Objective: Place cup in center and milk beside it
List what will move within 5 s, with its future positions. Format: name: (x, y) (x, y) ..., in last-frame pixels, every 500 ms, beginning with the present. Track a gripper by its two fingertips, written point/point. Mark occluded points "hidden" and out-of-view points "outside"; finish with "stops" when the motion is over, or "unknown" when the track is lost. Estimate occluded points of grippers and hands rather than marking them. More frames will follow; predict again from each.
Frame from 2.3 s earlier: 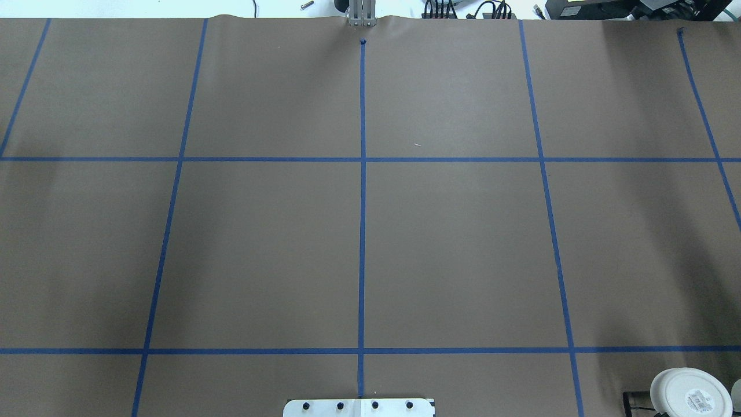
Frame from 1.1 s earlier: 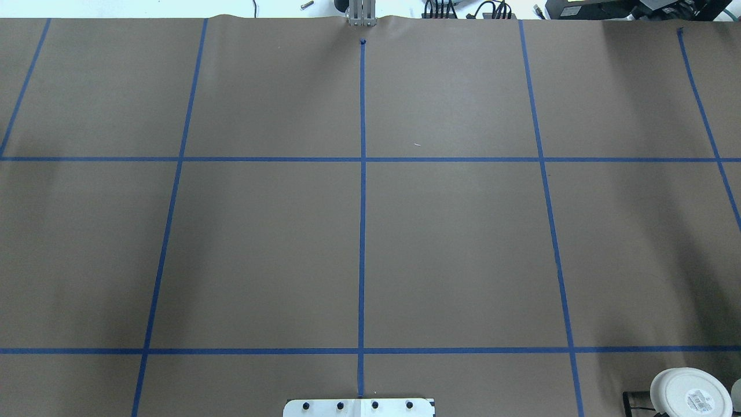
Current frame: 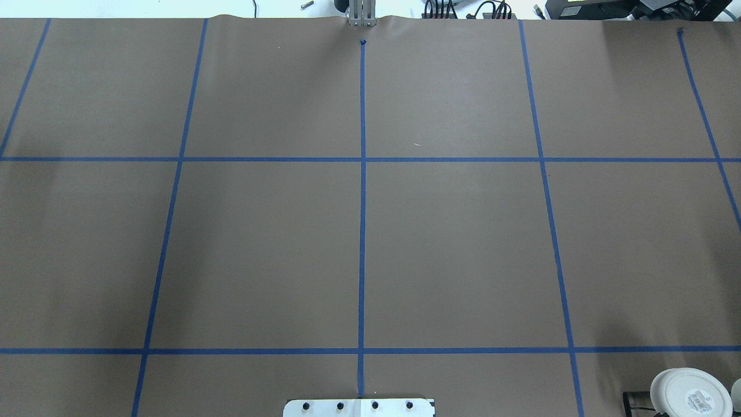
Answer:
white mug: hidden hidden hidden (738, 215) (618, 187) (435, 148) (353, 136) (335, 139) stops
robot's right gripper: outside outside outside outside (672, 180)/(675, 180) (441, 148)/(444, 149) (361, 135)/(363, 137) (353, 116)/(372, 134) (455, 92)/(493, 122) (526, 112)/(569, 137) (530, 116)/(573, 140)

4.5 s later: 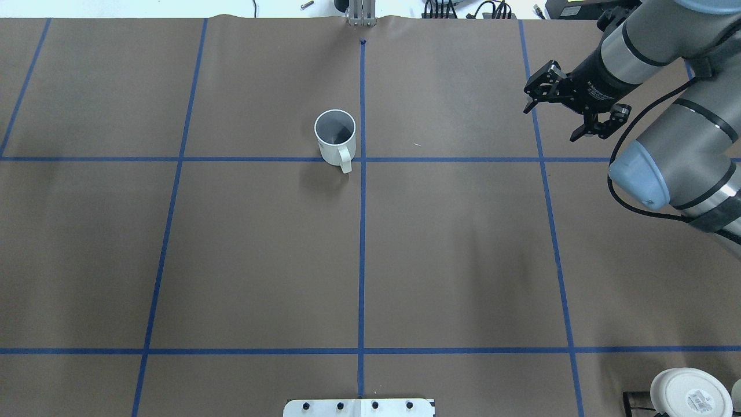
blue and white milk carton: hidden hidden hidden hidden hidden hidden (22, 106) (206, 117) (296, 125) stops
robot's left gripper: outside outside outside outside outside outside outside (182, 90)/(208, 86) (275, 110)/(299, 106) (277, 109)/(300, 106) (264, 107)/(308, 101)
robot's right gripper: (527, 112)/(569, 137) (530, 116)/(573, 141) (528, 119)/(571, 143) (528, 119)/(571, 143) (563, 117)/(607, 141) (686, 130)/(735, 145) (732, 146)/outside stops

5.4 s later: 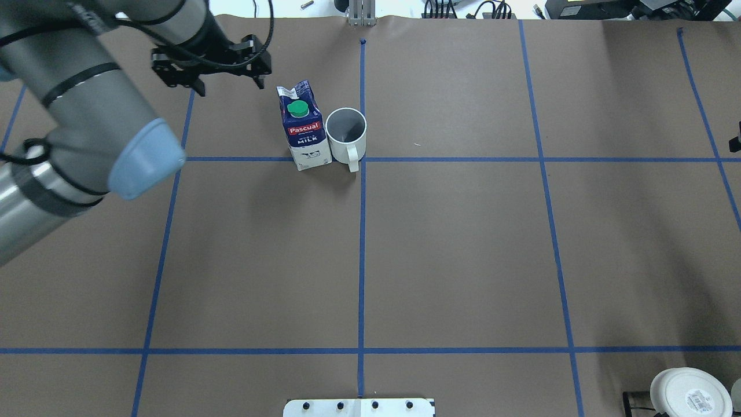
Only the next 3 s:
robot's left gripper: (208, 99)/(261, 93) (41, 118)/(98, 126) outside outside outside outside outside
robot's right gripper: (733, 147)/outside (725, 129)/outside (726, 129)/outside (728, 134)/outside stops

